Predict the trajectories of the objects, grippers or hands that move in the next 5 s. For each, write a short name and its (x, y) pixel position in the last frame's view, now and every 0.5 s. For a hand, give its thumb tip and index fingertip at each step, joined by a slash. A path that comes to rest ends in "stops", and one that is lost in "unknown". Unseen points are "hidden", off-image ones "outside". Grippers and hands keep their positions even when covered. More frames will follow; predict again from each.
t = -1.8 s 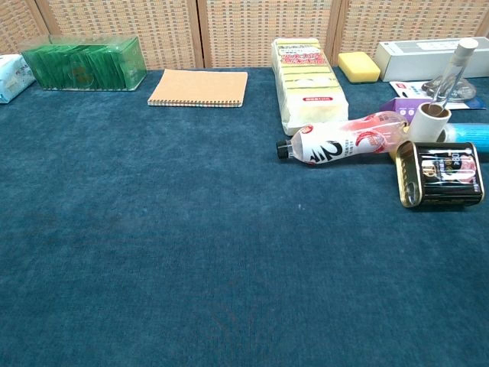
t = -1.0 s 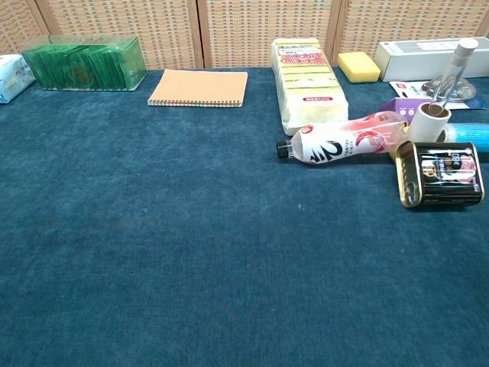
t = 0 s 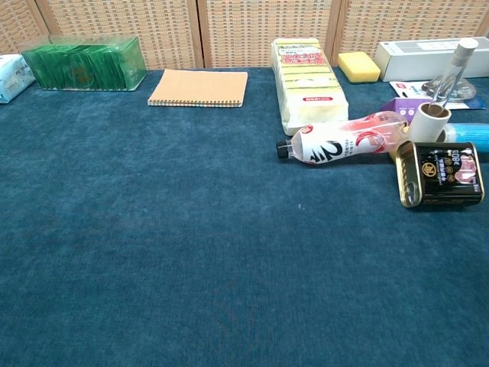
clear test tube with white stopper: (446, 89) (446, 89) (446, 89) (439, 89) (442, 92) (443, 94) (434, 83) (434, 64) (443, 52) (465, 44) hidden
right robot hand: outside (470, 131)/(471, 67) (442, 125)/(442, 72) (422, 118)/(424, 75) (421, 108)/(427, 78) (418, 100)/(427, 83) (407, 87)/(422, 74) (407, 68)/(426, 53) (419, 42)/(441, 25) (452, 12)/(473, 5) outside

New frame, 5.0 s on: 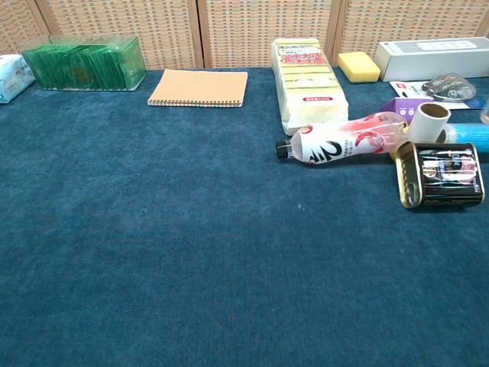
clear test tube with white stopper: hidden hidden hidden hidden hidden hidden hidden hidden (486, 75) (469, 55) (449, 56)
right robot hand: outside outside outside outside outside outside outside outside (470, 15)/(487, 0) (450, 24)/(471, 6) (424, 35)/(447, 16)

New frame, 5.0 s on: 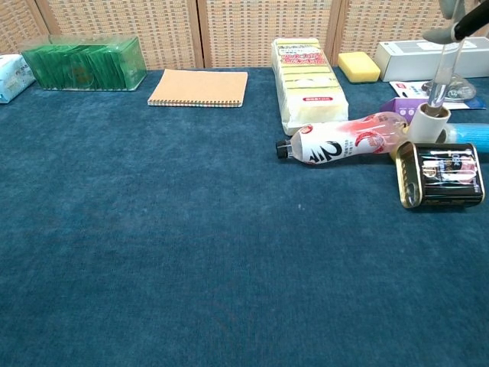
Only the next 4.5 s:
clear test tube with white stopper: (449, 56) (444, 59) (440, 71) (436, 82) (437, 87) (446, 87) stops
right robot hand: (424, 35)/(447, 16) (418, 47)/(439, 30) (412, 70)/(431, 54) (409, 90)/(423, 75) (415, 101)/(417, 83) (427, 104)/(417, 65) (438, 111)/(420, 61) (471, 96)/(451, 38) outside outside

